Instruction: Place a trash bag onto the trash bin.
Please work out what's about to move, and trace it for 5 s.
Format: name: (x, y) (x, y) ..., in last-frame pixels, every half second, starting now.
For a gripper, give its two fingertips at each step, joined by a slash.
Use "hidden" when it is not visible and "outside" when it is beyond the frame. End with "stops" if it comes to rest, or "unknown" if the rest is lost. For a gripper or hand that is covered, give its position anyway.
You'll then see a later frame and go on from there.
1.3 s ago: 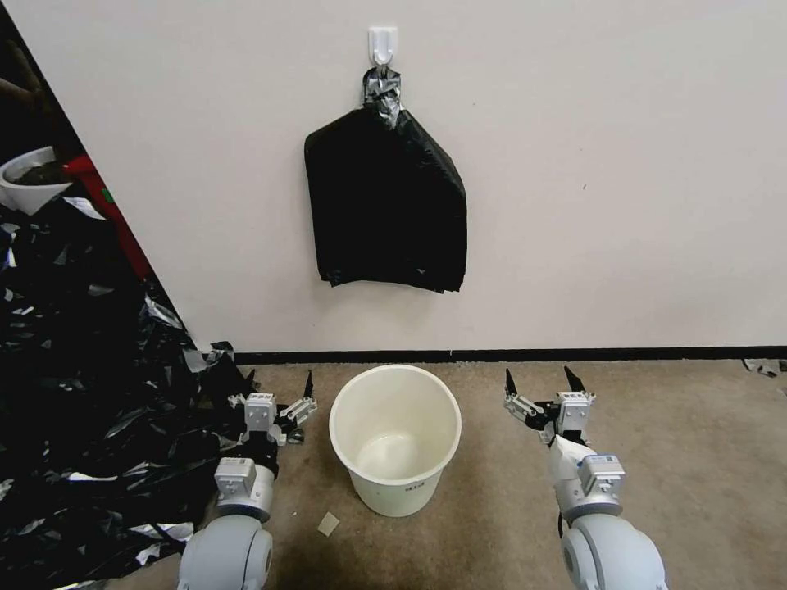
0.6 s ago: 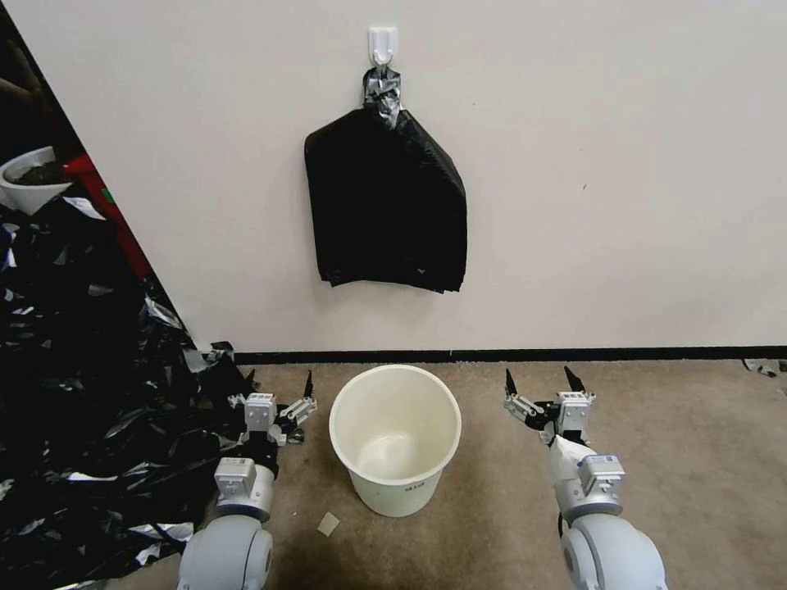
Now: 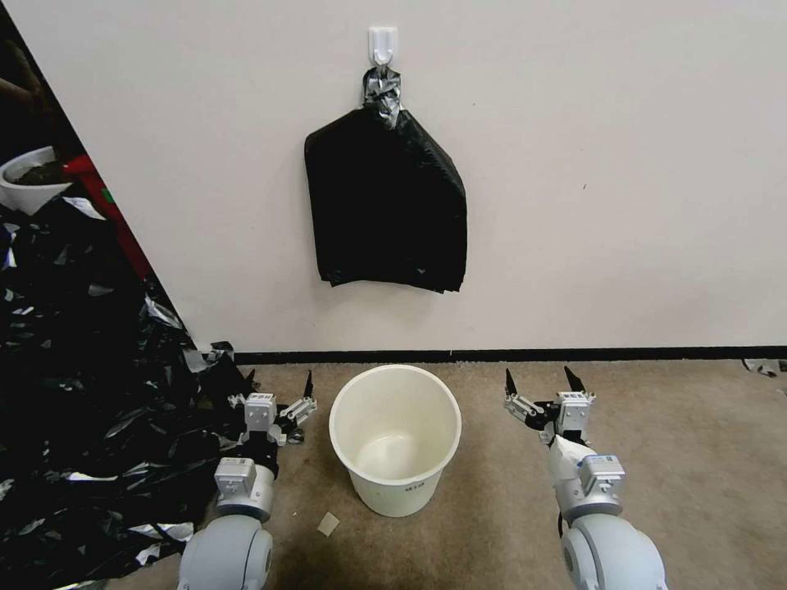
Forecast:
robot's left gripper: (256, 373)/(311, 375) (256, 373)/(311, 375) (226, 369)/(285, 358) (221, 354)/(282, 349) (229, 352)/(291, 352) (189, 358)/(257, 354) (185, 361)/(252, 356) (183, 363)/(250, 359) (188, 368)/(254, 363) (196, 372)/(261, 369) (191, 377)/(258, 373)
robot's right gripper: (565, 370)/(508, 372) (565, 370)/(508, 372) (619, 356)/(553, 348) (629, 348)/(561, 339) (490, 277)/(449, 276) (417, 155)/(386, 136) (386, 130)/(349, 114) (394, 108)/(356, 91) (391, 104)/(355, 85) (386, 101)/(350, 80) (380, 86)/(356, 69)

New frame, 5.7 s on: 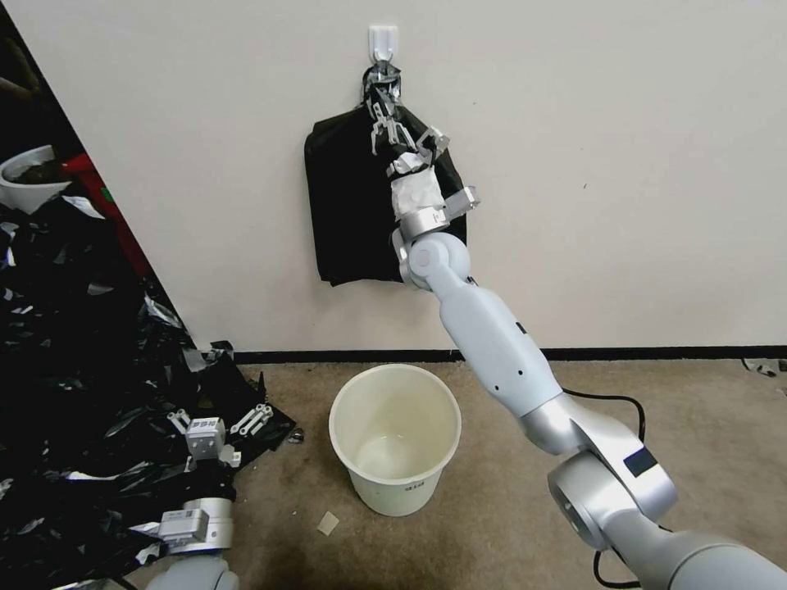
robot's left gripper: (197, 379)/(262, 375) (194, 377)/(260, 373) (200, 345)/(263, 340) (231, 242)/(295, 261) (316, 201)/(363, 238) (330, 195)/(377, 224) (257, 181)/(311, 210) (245, 202)/(300, 229) (256, 215)/(309, 242) (241, 227)/(294, 251) (239, 231)/(291, 253)
robot's right gripper: (372, 86)/(372, 86) (376, 154)/(376, 154) (374, 257)/(374, 257) (363, 279)/(363, 279) (352, 255)/(352, 255) (346, 257)/(346, 257) (354, 256)/(354, 256) (430, 294)/(403, 304) (451, 219)/(392, 256) (401, 155)/(357, 203) (395, 181)/(380, 205)

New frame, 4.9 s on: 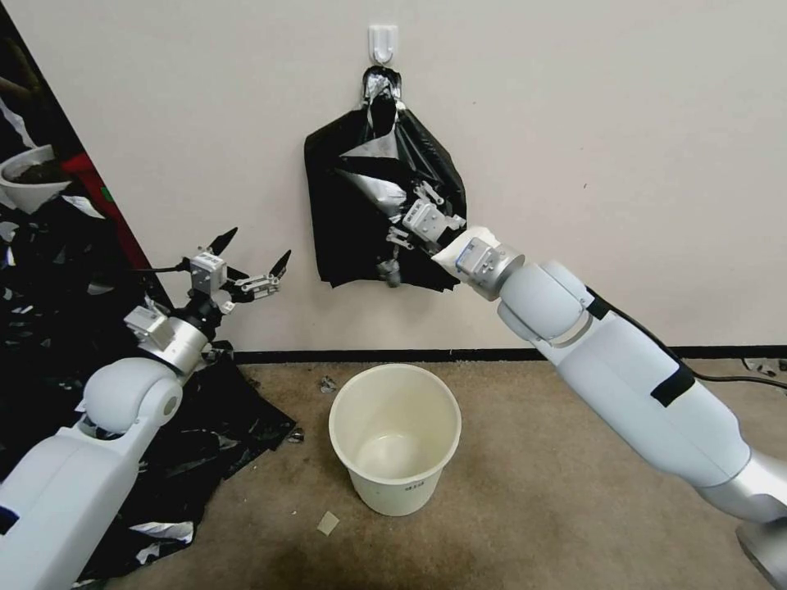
black trash bag: (389, 202) (395, 203) (385, 211) (383, 211) (393, 209) (392, 207) (366, 207) (359, 216) (370, 263) (385, 334) (397, 358)
robot's left gripper: (238, 232)/(290, 253) (245, 220)/(298, 243) (276, 191)/(324, 217) (326, 187)/(367, 192) (355, 183)/(390, 186) (364, 189)/(377, 191) (344, 186)/(344, 186) (311, 226)/(312, 226) (290, 235)/(290, 235) (332, 281)/(332, 281) (355, 312)/(356, 312)
robot's right gripper: (394, 180)/(375, 210) (406, 178)/(406, 179) (420, 166)/(420, 166) (406, 161)/(406, 160) (390, 167)/(390, 167) (389, 169)/(389, 169) (401, 177)/(401, 177) (404, 208)/(404, 208) (423, 246)/(423, 246) (451, 282)/(451, 281) (454, 307)/(454, 307)

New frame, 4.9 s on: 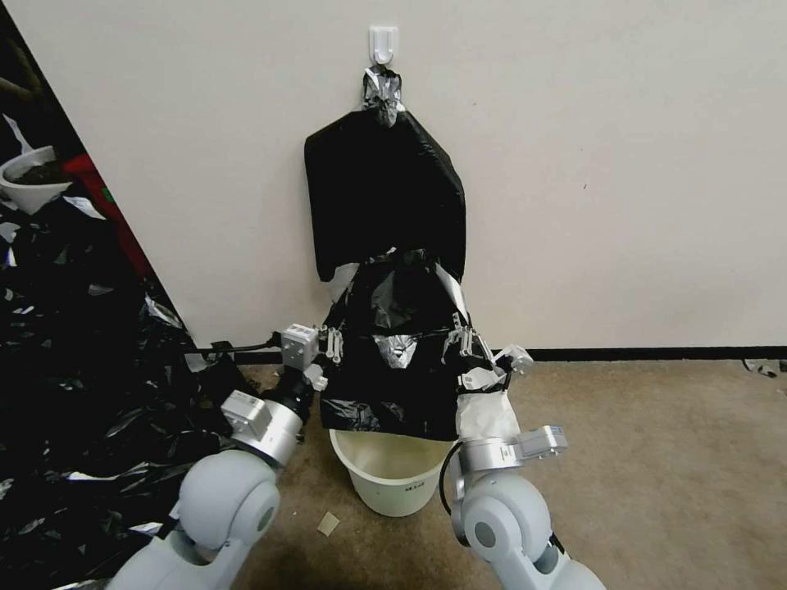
black trash bag: (395, 349) (407, 393) (412, 401) (401, 420) (396, 429) (392, 436) (387, 442) (383, 440) (384, 449) (386, 455) (388, 458)
robot's left gripper: (350, 306)/(350, 306) (377, 375)/(377, 375) (352, 401)/(353, 401) (324, 437)/(324, 437) (319, 450)/(319, 450) (326, 453)/(326, 453) (328, 475)/(328, 475) (325, 474)/(325, 474) (331, 481)/(332, 482) stops
robot's right gripper: (456, 300)/(455, 300) (456, 356)/(455, 356) (482, 414)/(482, 414) (482, 439)/(482, 439) (467, 445)/(467, 445) (458, 424)/(457, 424) (462, 453)/(461, 453) (458, 446)/(457, 446) (457, 453)/(457, 453) (465, 459)/(465, 459) (457, 451)/(456, 451)

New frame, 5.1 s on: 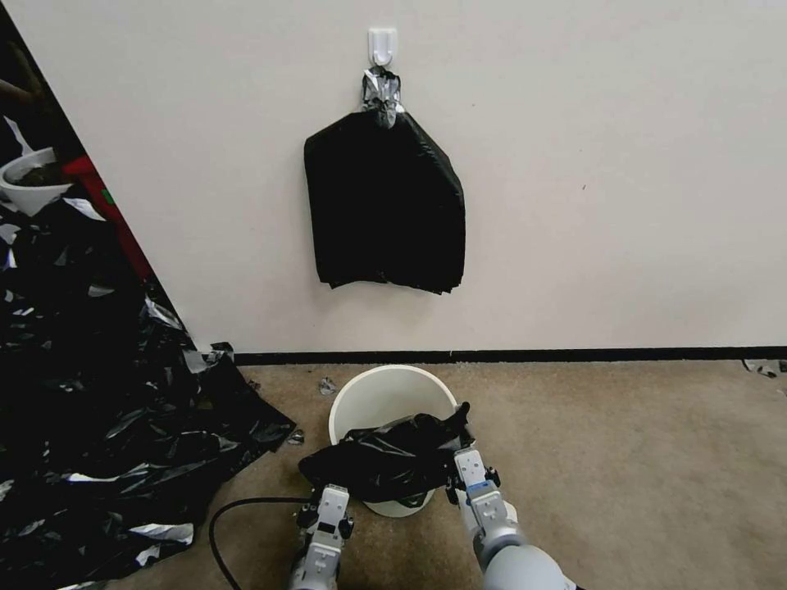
black trash bag: (389, 458) (390, 457) (393, 457) (396, 457) (378, 425) (372, 401) (381, 405) (386, 413) (387, 414) (389, 411) (392, 406)
white trash bin: (395, 439) (395, 439) (395, 439) (396, 439) (392, 425) (397, 413) (408, 413) (412, 417) stops
robot's left gripper: (336, 482)/(337, 482) (302, 487)/(331, 497) (294, 415)/(357, 427) (273, 398)/(337, 403) (271, 398)/(334, 401) (274, 398)/(336, 400) (265, 397)/(325, 397) (222, 378)/(280, 375) (238, 381)/(291, 375) (298, 387)/(345, 384) (346, 407)/(392, 404)
robot's right gripper: (458, 451)/(452, 453) (481, 481)/(443, 491) (448, 346)/(400, 361) (437, 366)/(404, 386) (425, 369)/(409, 378) (455, 385)/(452, 384) (466, 399)/(460, 396) (439, 378)/(407, 375) (409, 392)/(383, 392) (417, 377)/(414, 378) (425, 359)/(425, 360)

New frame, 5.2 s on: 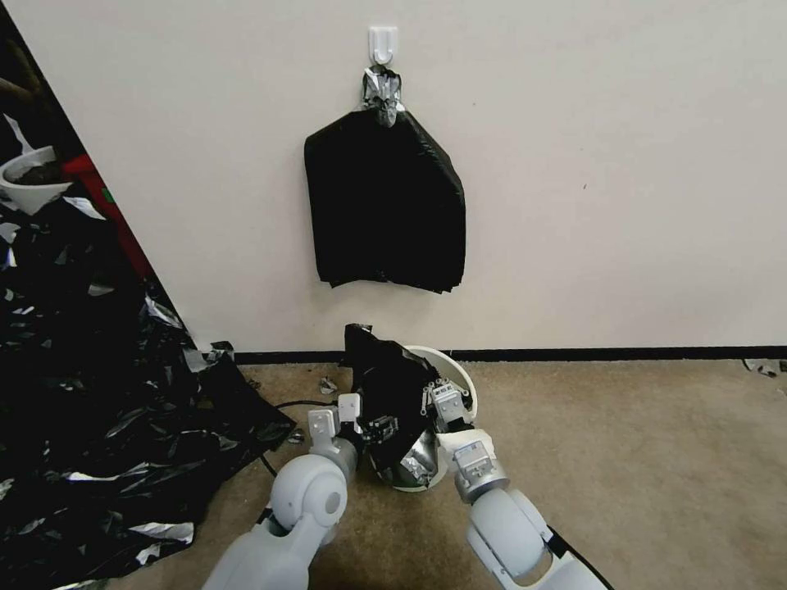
black trash bag: (393, 404) (401, 397) (398, 378) (396, 365) (384, 365) (378, 357) (373, 350) (376, 346) (380, 347) (385, 352) (387, 345)
white trash bin: (413, 417) (416, 420) (401, 420) (391, 392) (381, 369) (376, 358) (372, 349) (374, 348) (378, 349) (383, 352) (385, 347)
robot's left gripper: (357, 417)/(397, 414) (361, 427)/(375, 426) (354, 403)/(354, 403) (342, 351)/(343, 351) (331, 337)/(332, 337) (326, 336)/(326, 336) (320, 327)/(320, 327) (321, 329)/(321, 329) (324, 330)/(324, 330) (332, 337)/(333, 336) (333, 334)/(334, 334)
robot's right gripper: (424, 361)/(424, 361) (432, 356)/(432, 356) (466, 343)/(466, 343) (456, 415)/(456, 415) (412, 419)/(412, 419) (426, 391)/(416, 398) (453, 406)/(421, 435) (413, 402)/(379, 439) (402, 406)/(392, 417) (373, 422)/(373, 423) (430, 396)/(429, 399)

